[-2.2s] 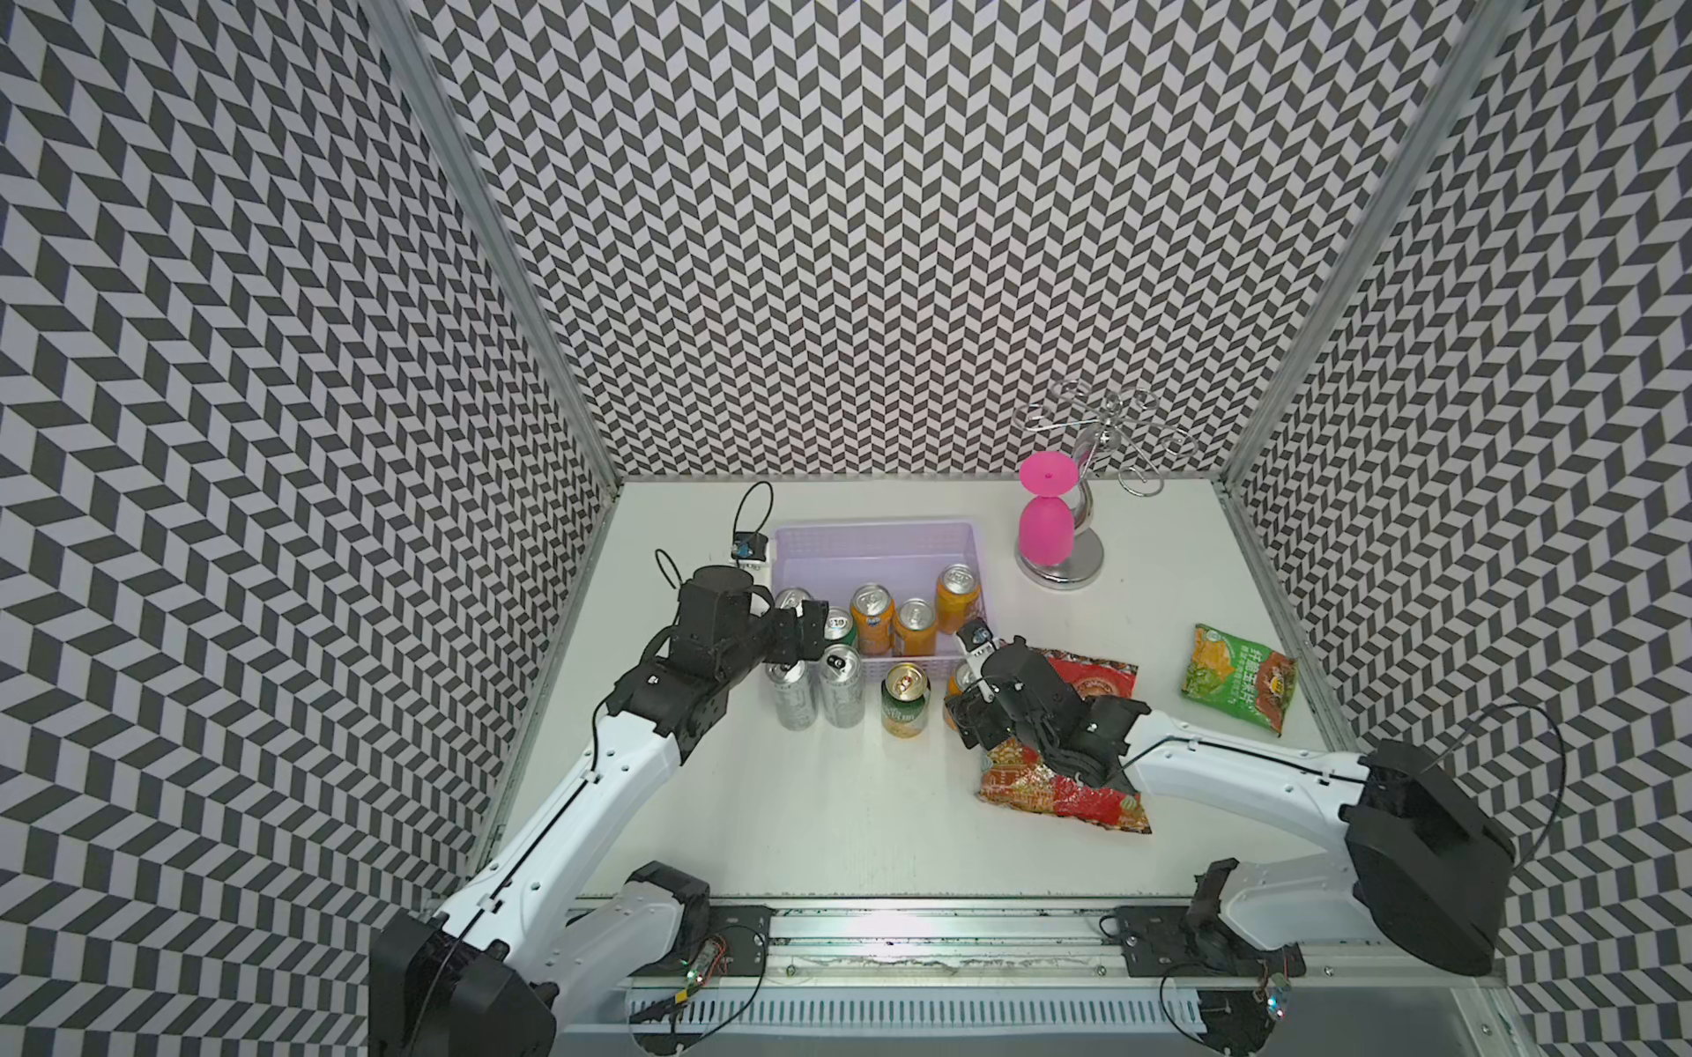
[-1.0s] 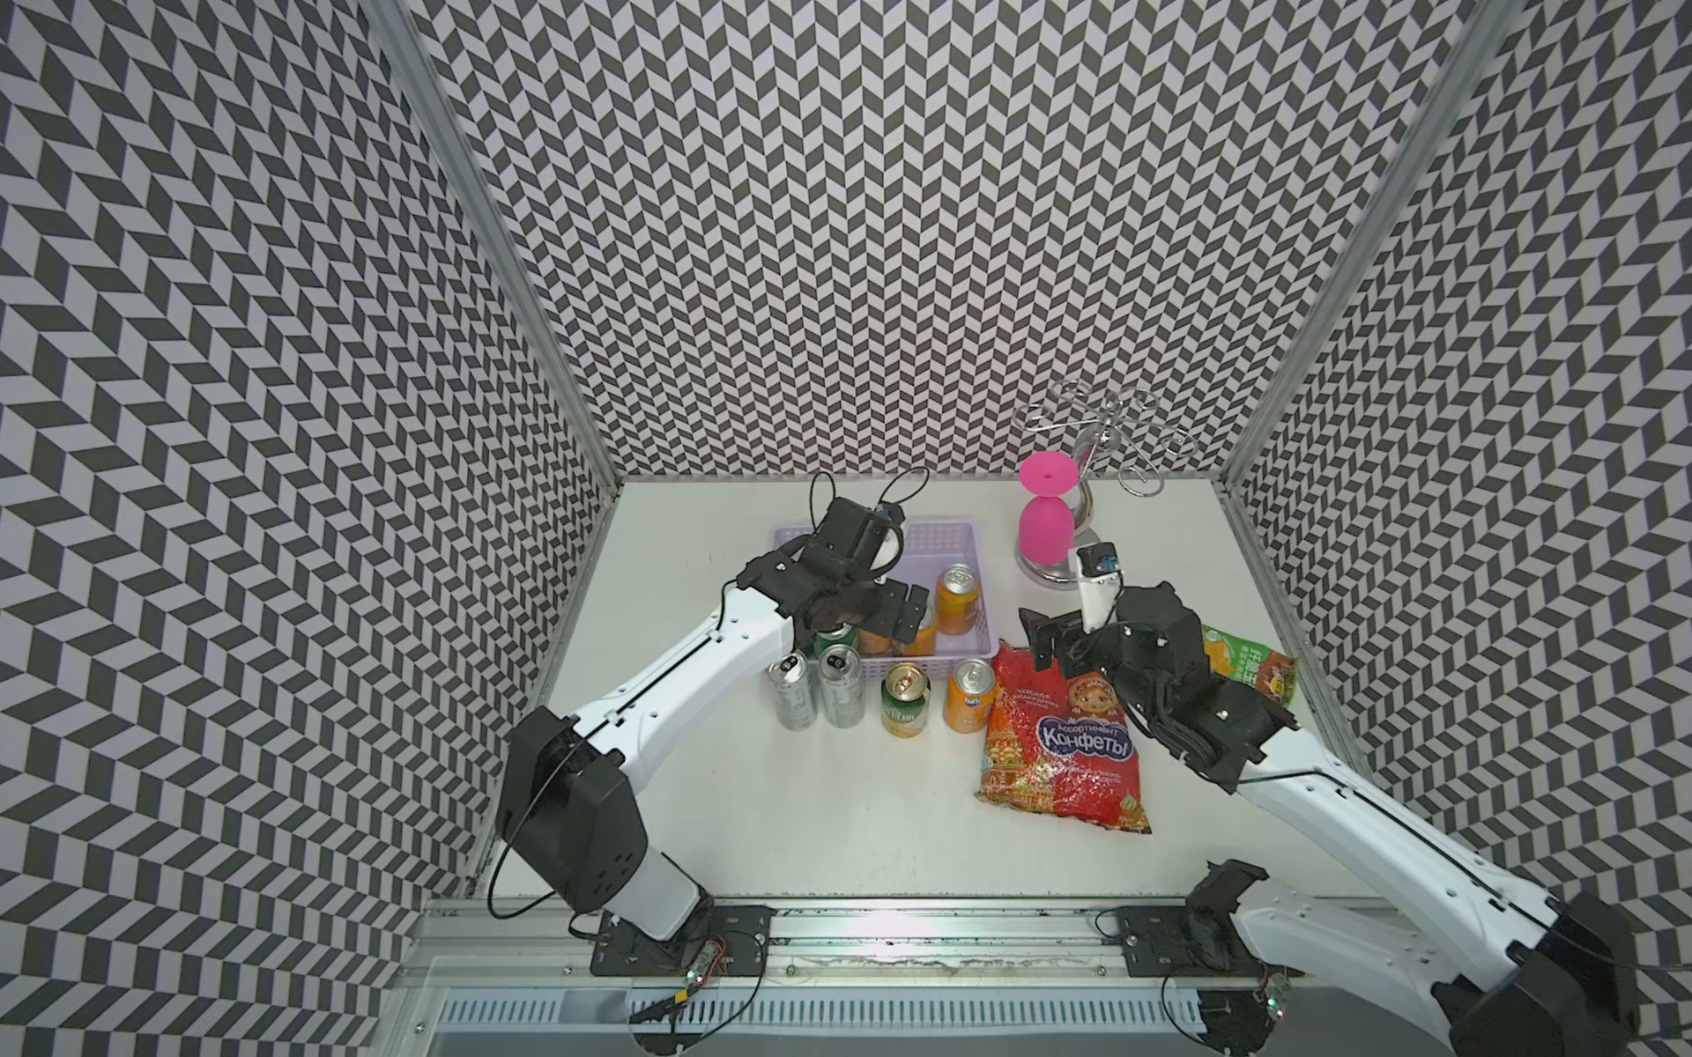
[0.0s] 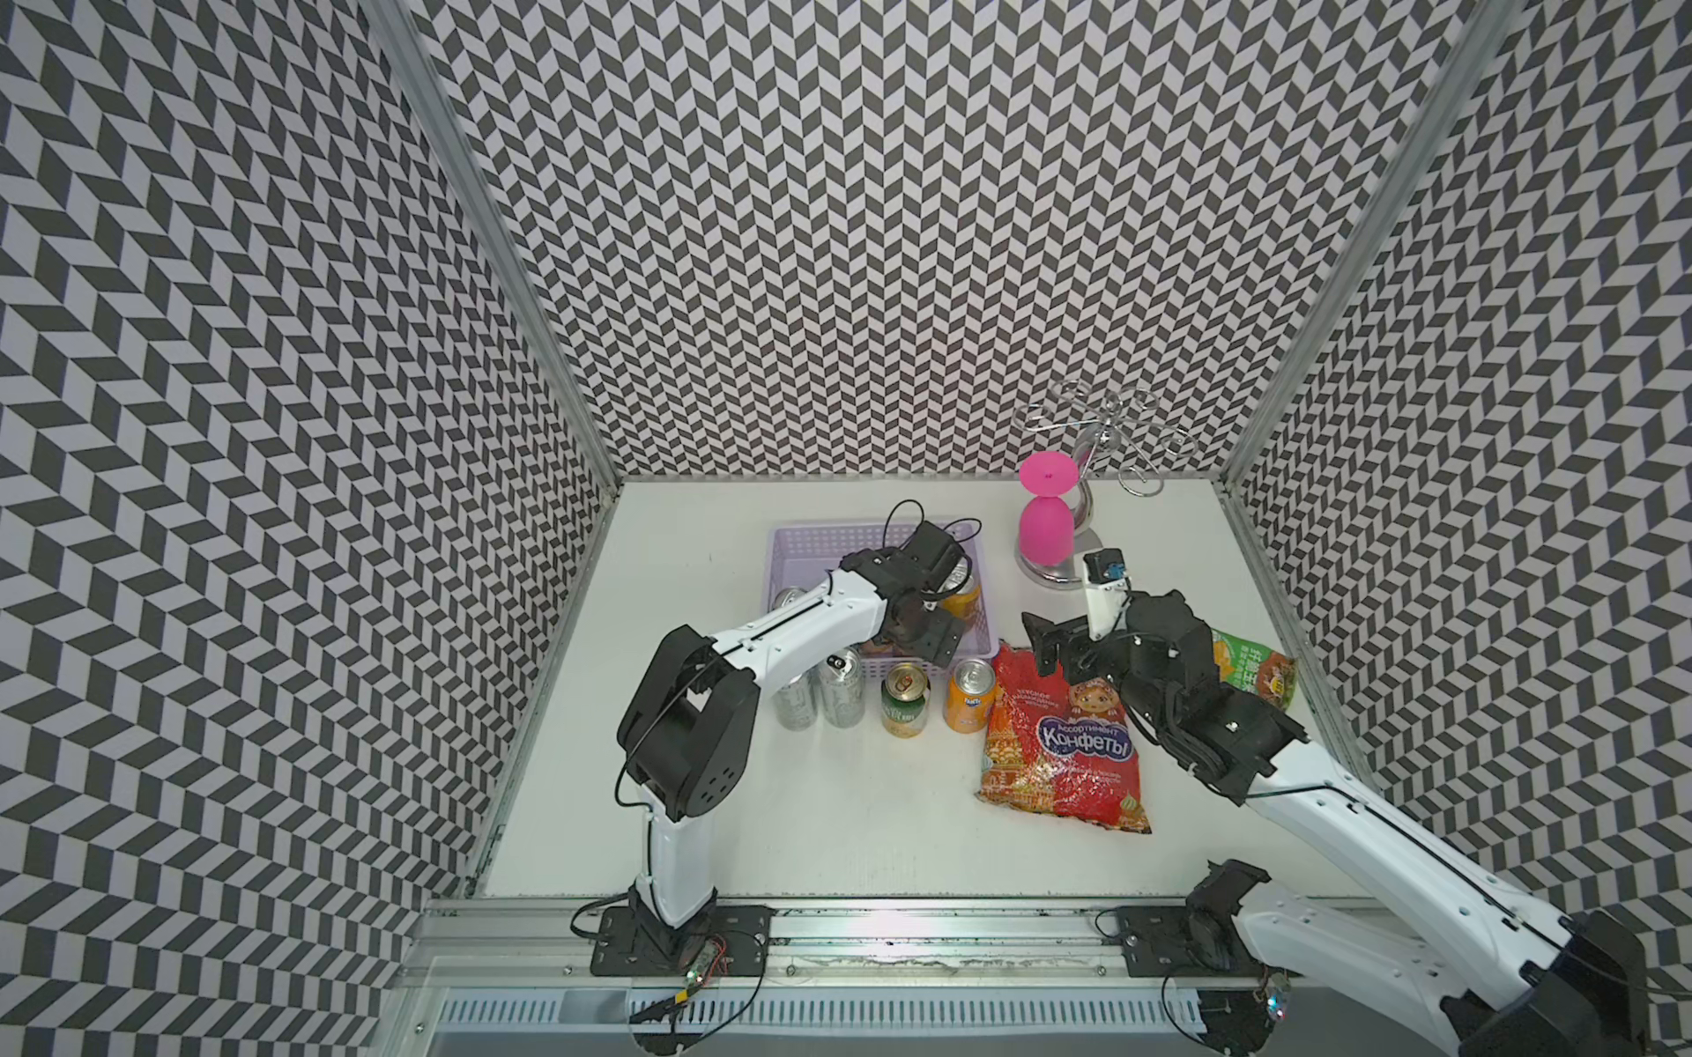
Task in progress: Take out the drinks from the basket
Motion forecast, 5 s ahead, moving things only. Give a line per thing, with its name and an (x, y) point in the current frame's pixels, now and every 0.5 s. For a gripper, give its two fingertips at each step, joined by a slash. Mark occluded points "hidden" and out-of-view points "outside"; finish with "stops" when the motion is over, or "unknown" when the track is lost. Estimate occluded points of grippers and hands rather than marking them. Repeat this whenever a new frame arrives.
orange can: (915, 626) (915, 626) (915, 626) (917, 626) (917, 600) (883, 664) (849, 728) (826, 770) stops
robot's left gripper: (891, 622)/(946, 647) (896, 615)/(945, 637) (900, 616)/(940, 634) (901, 602)/(943, 619) (895, 571)/(941, 590) (860, 594)/(911, 615) (813, 697)/(865, 714) (790, 746)/(841, 756) stops

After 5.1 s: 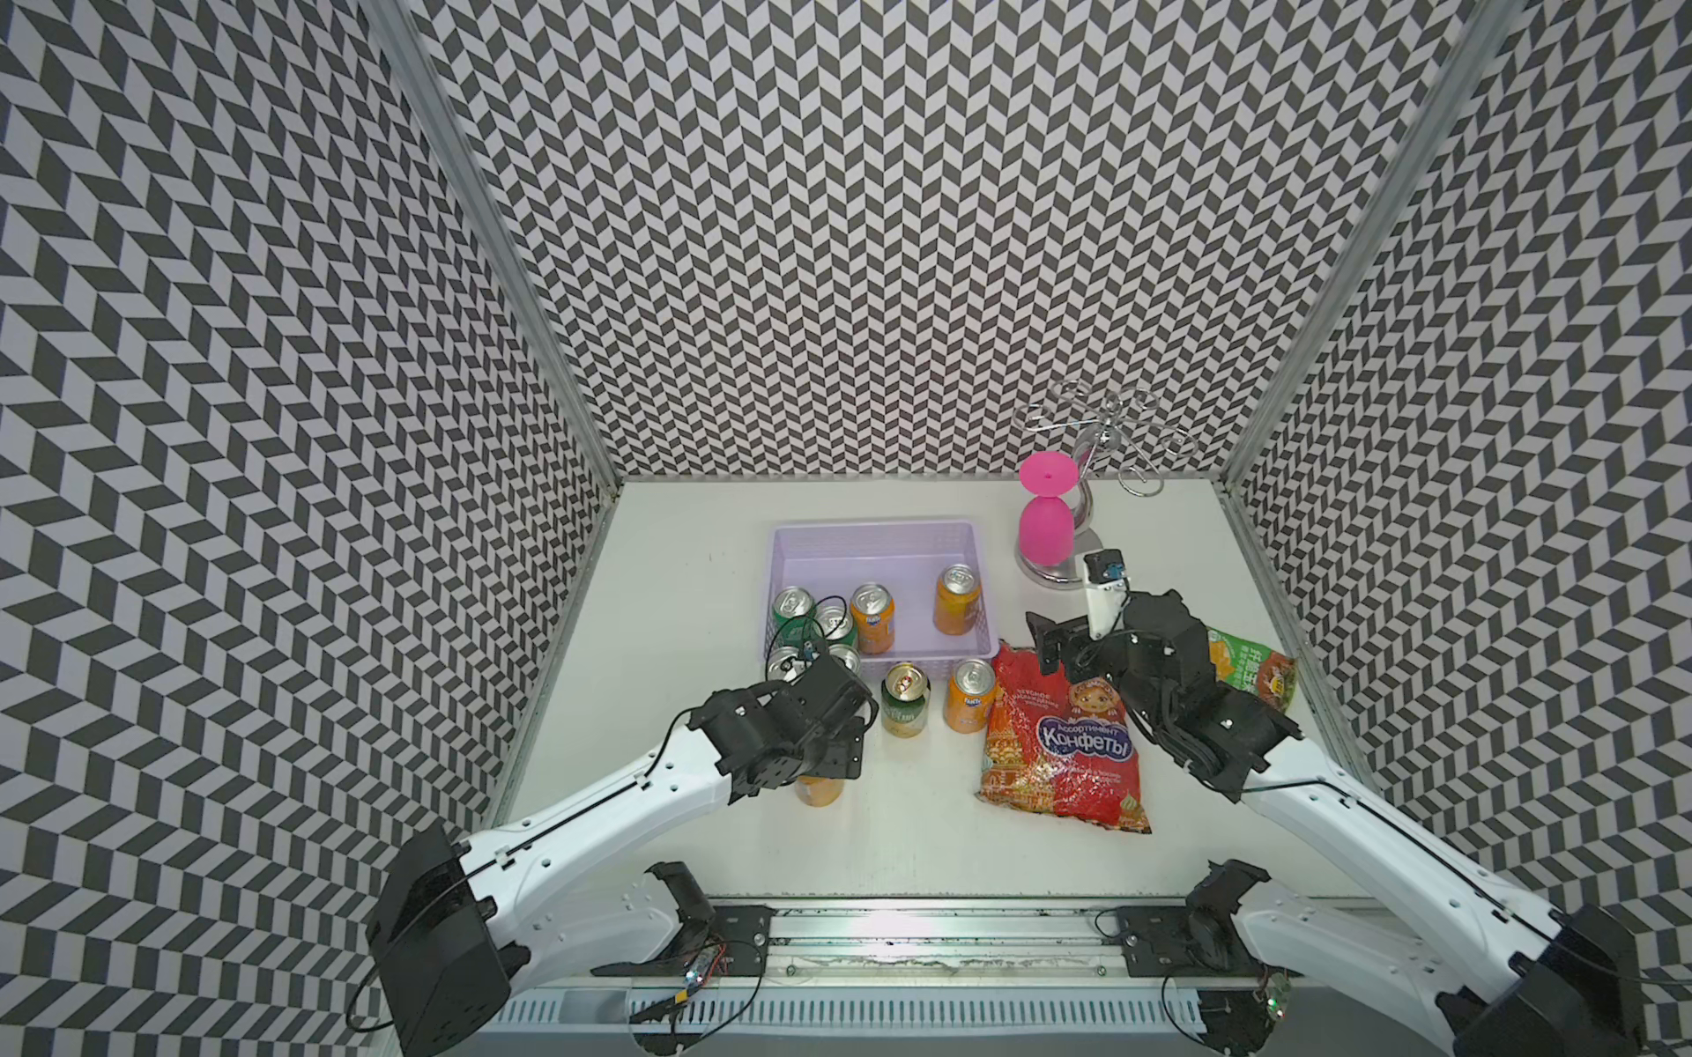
orange can: (872, 618) (872, 618) (872, 618) (872, 618) (872, 618) (872, 618) (872, 618) (880, 602) (891, 588) (901, 602) (900, 649)
robot's left gripper: (792, 737)/(853, 743) (780, 644)/(851, 655) (805, 588)/(867, 606) (844, 581)/(899, 601) (854, 593)/(905, 610) (855, 598)/(898, 614) (856, 598)/(896, 613) (856, 587)/(897, 602) (875, 558)/(920, 577) (881, 562)/(928, 585) (872, 612)/(921, 637)

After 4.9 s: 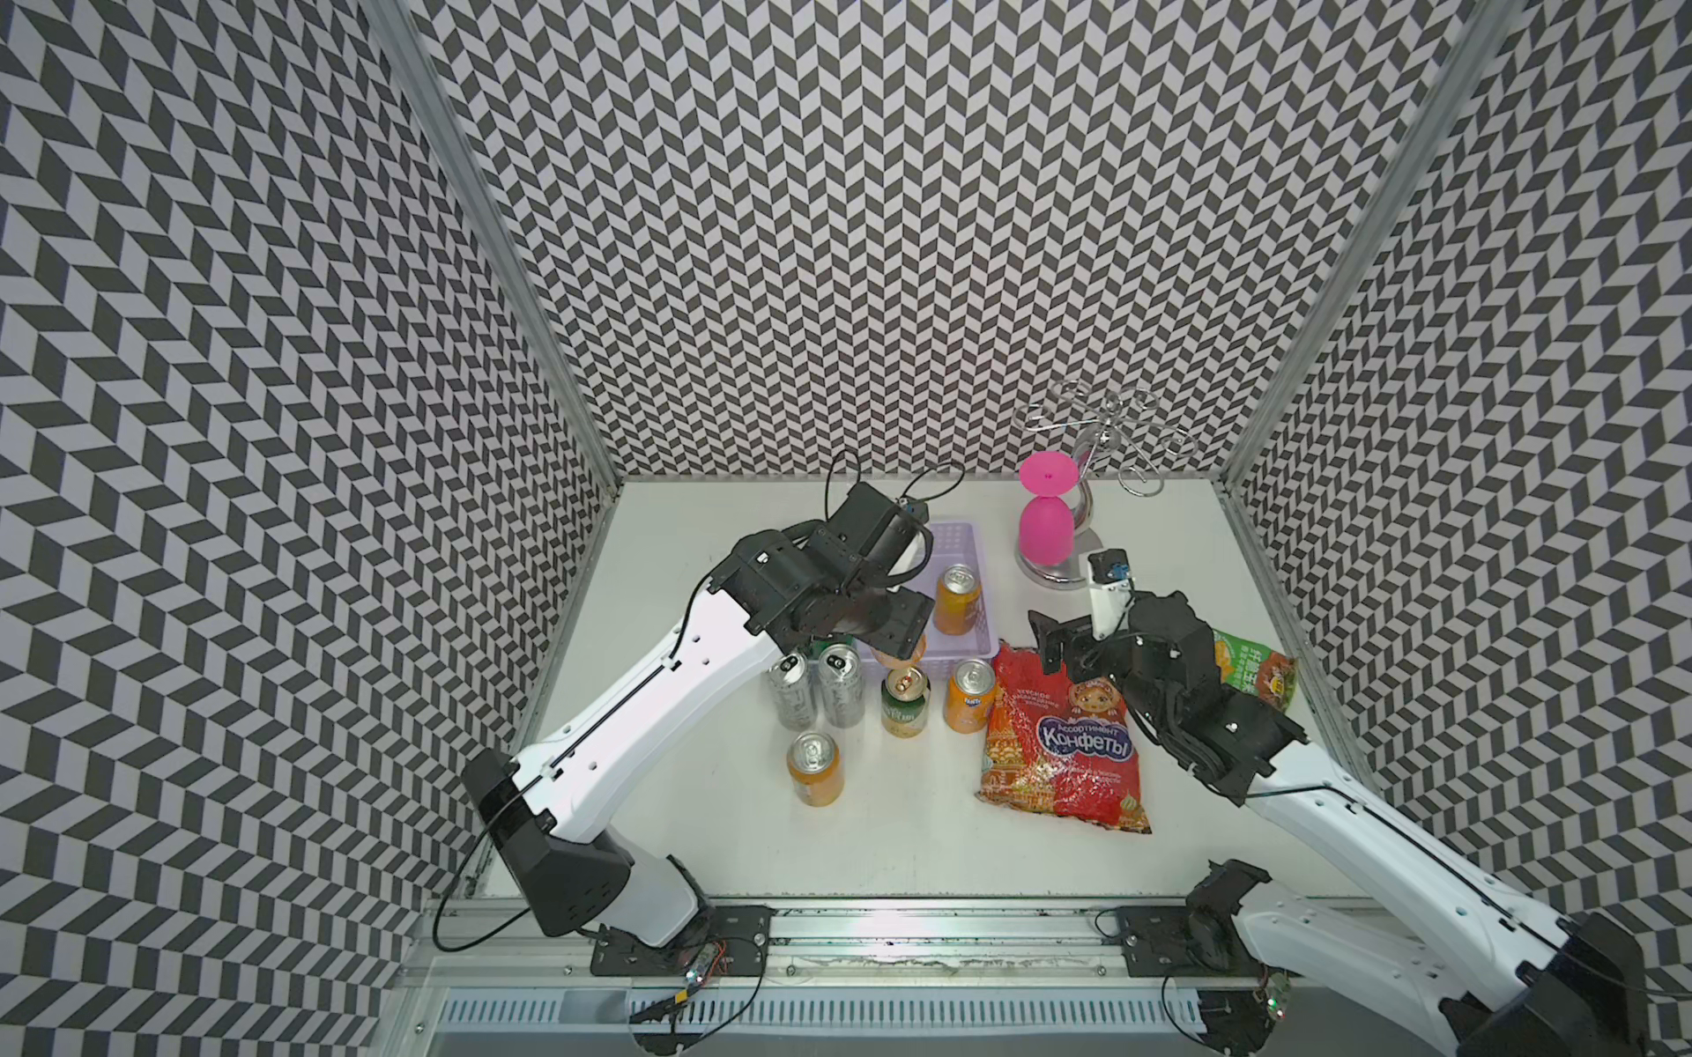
orange can: (899, 634) (890, 696) (875, 743) stops
robot's left gripper: (873, 599)/(922, 624) (862, 668)/(912, 692) (857, 708)/(906, 731) (855, 721)/(902, 744) (854, 731)/(900, 753) (860, 731)/(905, 753) (860, 731)/(908, 754) (862, 714)/(915, 739) (839, 656)/(898, 678) (780, 613)/(850, 632) (723, 587)/(798, 596)
robot's right gripper: (1031, 614)/(1100, 593) (1032, 613)/(1100, 593) (1032, 613)/(1100, 593) (1031, 611)/(1100, 591) (1031, 611)/(1100, 590) (1031, 610)/(1100, 590) (1031, 611)/(1100, 590) (1031, 611)/(1100, 590) (1029, 612)/(1097, 590) (1026, 614)/(1093, 592) (991, 595)/(1054, 569)

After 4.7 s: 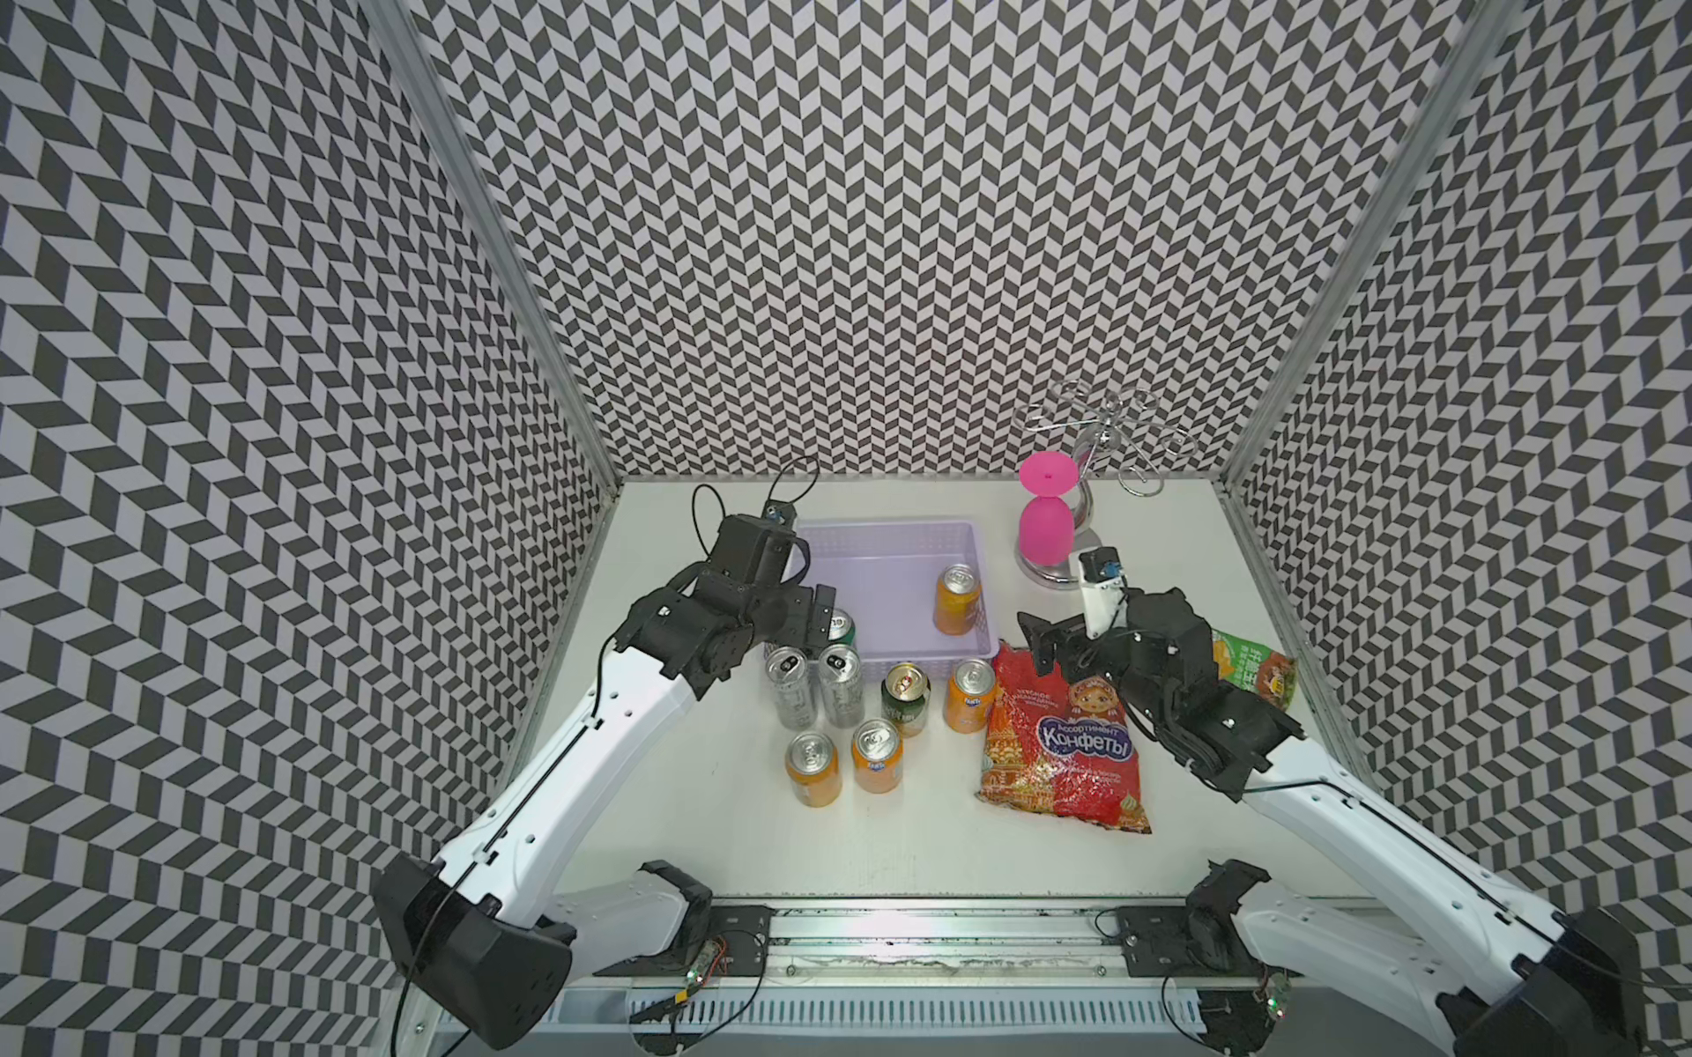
orange can: (954, 597) (954, 597) (954, 597) (954, 599) (952, 602) (950, 606) (947, 612) (945, 618) (946, 665) (951, 729) (955, 749)
robot's left gripper: (750, 590)/(824, 604) (717, 586)/(792, 593) (709, 596)/(785, 600) (715, 604)/(789, 608) (714, 606)/(786, 609) (711, 606)/(784, 609) (712, 608)/(783, 610) (707, 606)/(778, 608) stops
robot's right gripper: (1020, 615)/(1086, 591) (963, 591)/(1024, 563) (922, 586)/(978, 559) (915, 596)/(969, 570) (921, 602)/(971, 578) (928, 603)/(965, 585) (927, 605)/(964, 584) (926, 605)/(966, 577) (930, 680)/(968, 641) (939, 747)/(973, 704) (937, 768)/(970, 726)

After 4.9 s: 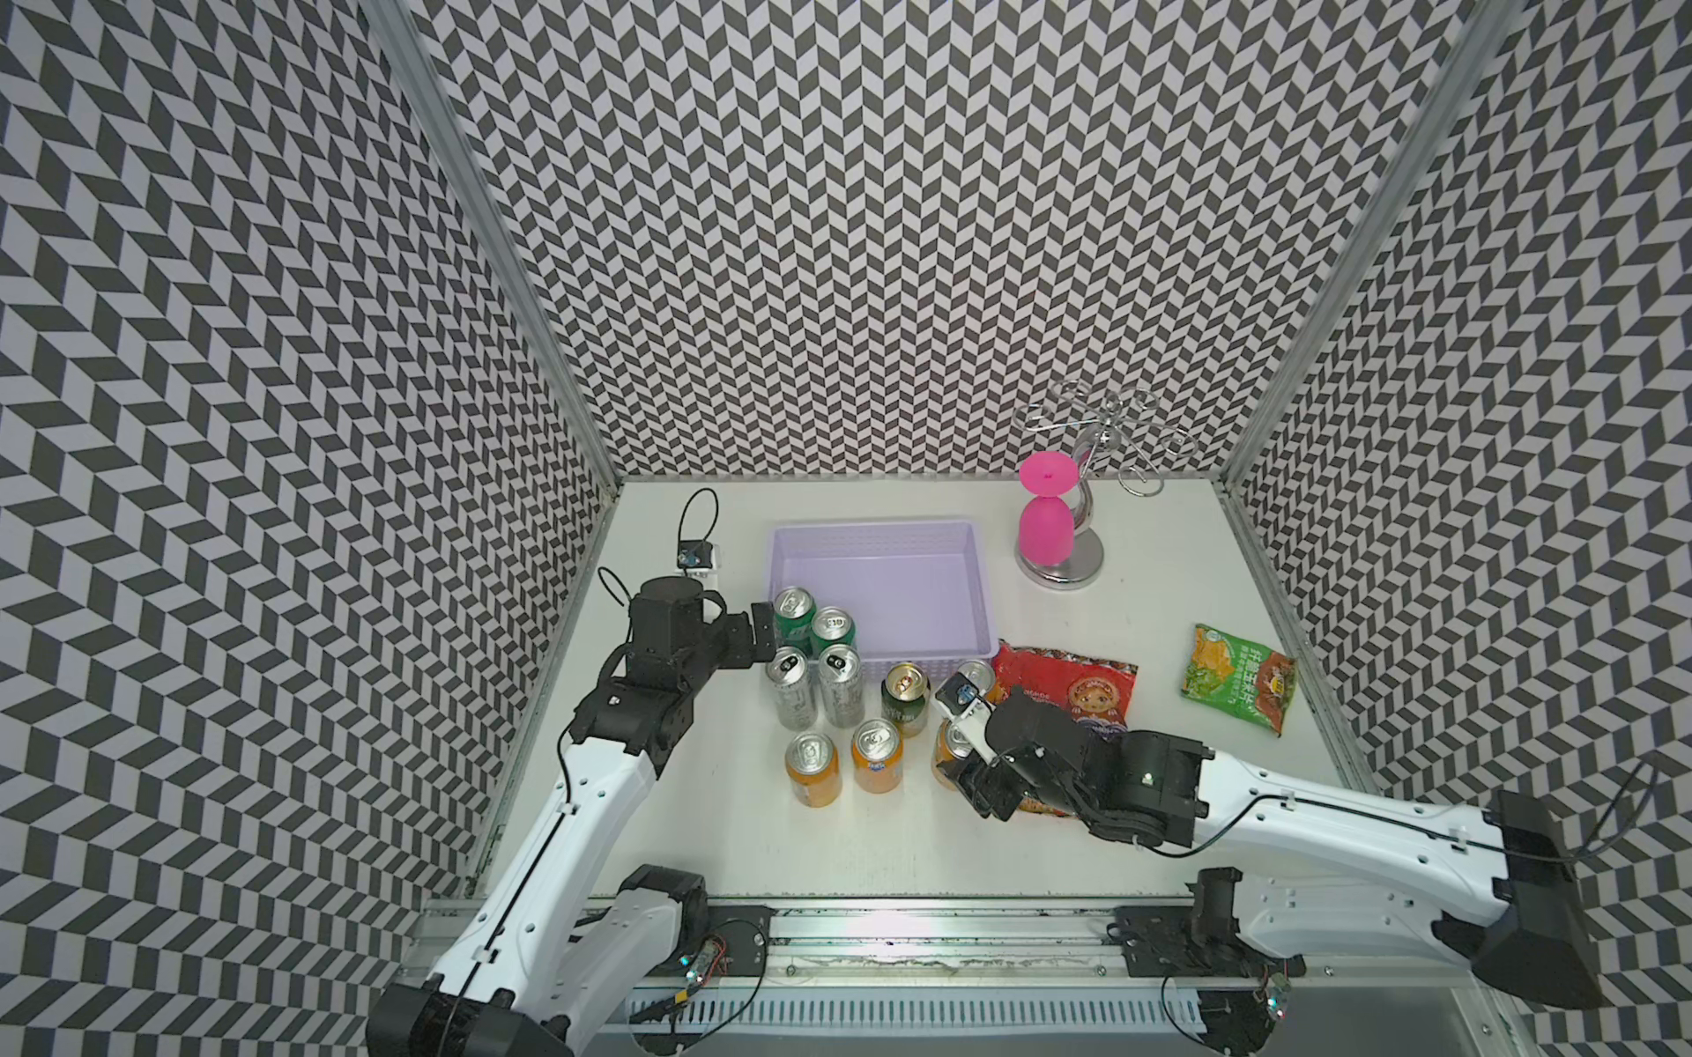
robot's left gripper: (698, 609)/(769, 607) (696, 609)/(767, 607) (696, 609)/(767, 607) (698, 610)/(769, 608) (698, 610)/(769, 608) (711, 613)/(780, 613) (754, 595)/(818, 600) (767, 598)/(829, 606) (777, 589)/(831, 595) stops
robot's right gripper: (941, 767)/(974, 725) (930, 774)/(963, 733) (922, 775)/(955, 736) (922, 777)/(956, 740) (914, 772)/(958, 728) (916, 740)/(971, 686) (964, 681)/(1025, 641) (972, 684)/(1032, 646) stops

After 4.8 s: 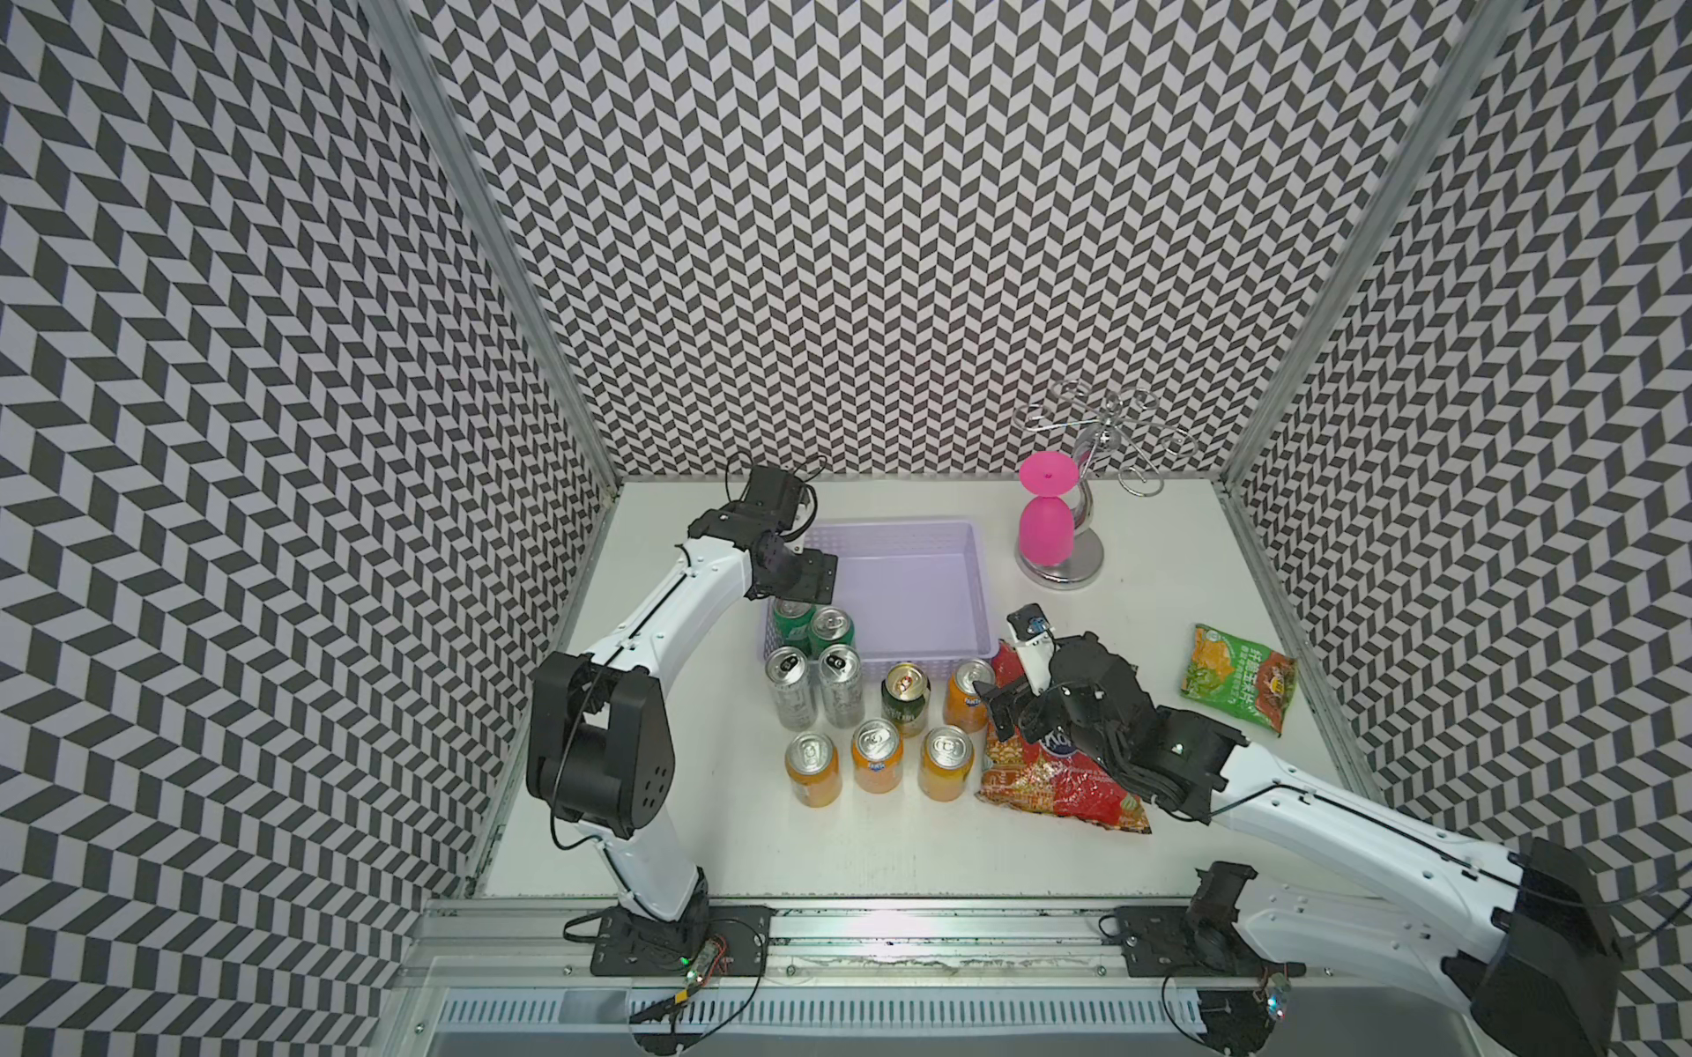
green can: (796, 621) (797, 621) (798, 621) (803, 609) (811, 588) (820, 568) hidden hidden hidden hidden hidden
robot's left gripper: (777, 582)/(832, 588) (778, 597)/(829, 602) (776, 614)/(825, 620) (780, 615)/(822, 620) (784, 590)/(827, 596) (796, 556)/(841, 564) (836, 547)/(884, 562) (857, 627)/(908, 652) (856, 727)/(906, 757) (843, 797)/(893, 827) (828, 815)/(878, 840)
robot's right gripper: (976, 684)/(1037, 647) (976, 685)/(1036, 648) (973, 682)/(1033, 645) (973, 682)/(1033, 645) (973, 682)/(1033, 645) (978, 679)/(1039, 643) (999, 659)/(1062, 631) (1012, 652)/(1076, 629) stops

